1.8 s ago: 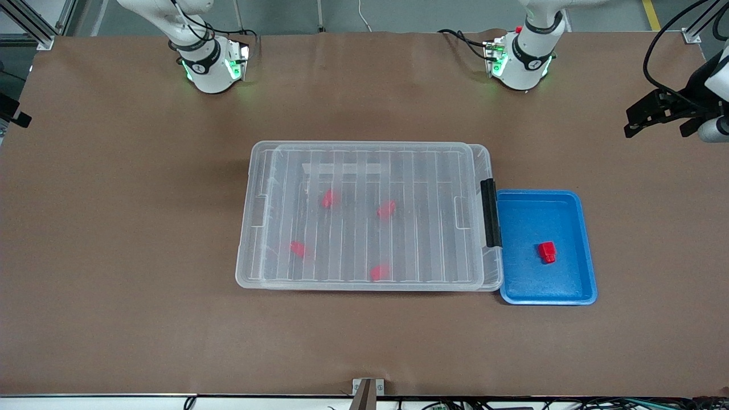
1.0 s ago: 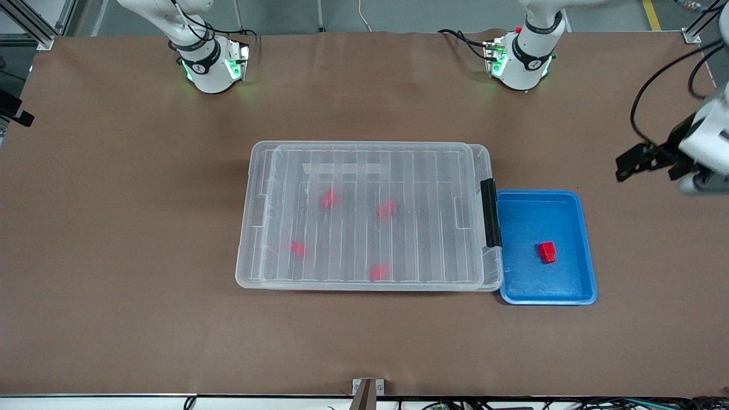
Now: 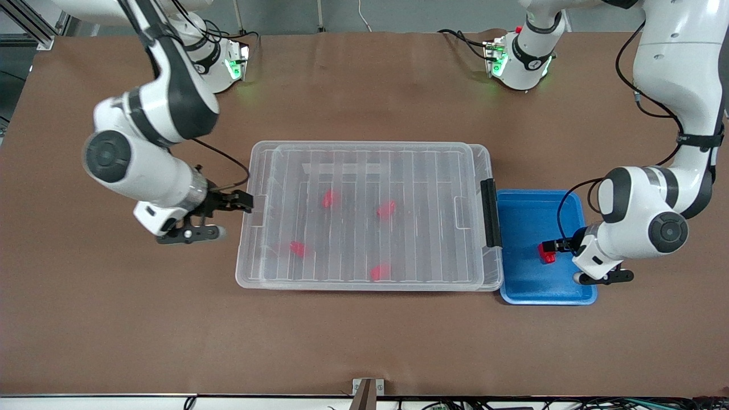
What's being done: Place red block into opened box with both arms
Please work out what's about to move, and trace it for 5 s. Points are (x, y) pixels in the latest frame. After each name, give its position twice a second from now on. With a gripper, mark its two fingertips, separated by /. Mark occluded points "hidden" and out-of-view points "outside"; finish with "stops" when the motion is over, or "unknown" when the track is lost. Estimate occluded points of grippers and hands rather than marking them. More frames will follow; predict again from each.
red block: (547, 252) (547, 252) (550, 259) (547, 256) (528, 245) hidden hidden hidden hidden hidden (433, 211)
clear plastic lid: (361, 215) (361, 215) (359, 215) (346, 215) (330, 215) (314, 215) (302, 214) stops
robot's left gripper: (546, 248)/(577, 245) (536, 251)/(555, 249) (544, 262)/(555, 261) (552, 270)/(566, 270) (517, 241)/(532, 240) (462, 217)/(475, 215) (439, 205)/(451, 204) (429, 206)/(440, 205) (424, 212)/(438, 211) (423, 208)/(454, 206) (436, 198)/(471, 195)
robot's right gripper: (212, 213)/(248, 209) (227, 220)/(261, 216) (224, 220)/(258, 216) (217, 222)/(250, 219) (188, 220)/(221, 217) (168, 218)/(202, 216) (152, 219)/(185, 214) (141, 218)/(175, 214) (72, 180)/(113, 190) outside/(28, 136) outside/(31, 136)

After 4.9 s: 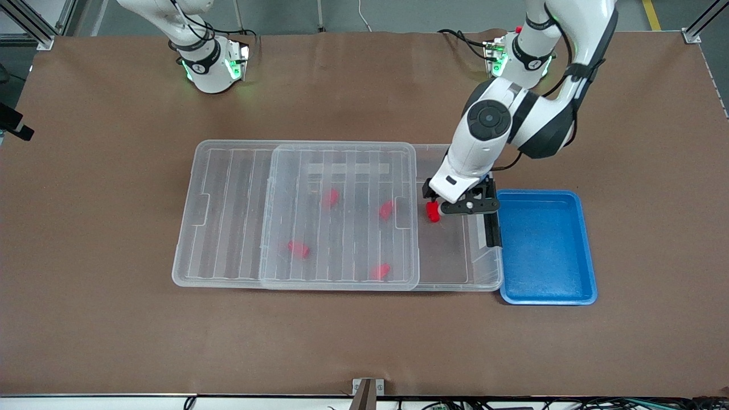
clear plastic lid: (300, 214) (300, 214) (300, 214) (300, 214) (304, 214) (309, 214) (328, 214) (346, 214) (361, 214) stops
robot's left gripper: (433, 199)/(467, 197) (494, 192)/(538, 188) (572, 173)/(623, 169) (616, 135)/(670, 131) (625, 134)/(677, 130) (625, 135)/(676, 131) (627, 136)/(679, 131) (639, 135)/(691, 130) (641, 134)/(693, 128) (635, 135)/(686, 130) (634, 136)/(685, 130)
robot's right gripper: outside/(30, 137) outside/(41, 136) (89, 198)/(112, 195) (155, 218)/(155, 218) (177, 214)/(177, 214) (194, 213)/(194, 213) (217, 210)/(217, 210) (242, 213)/(243, 213) (246, 213)/(247, 213) (181, 214)/(193, 213) (57, 159)/(98, 162)

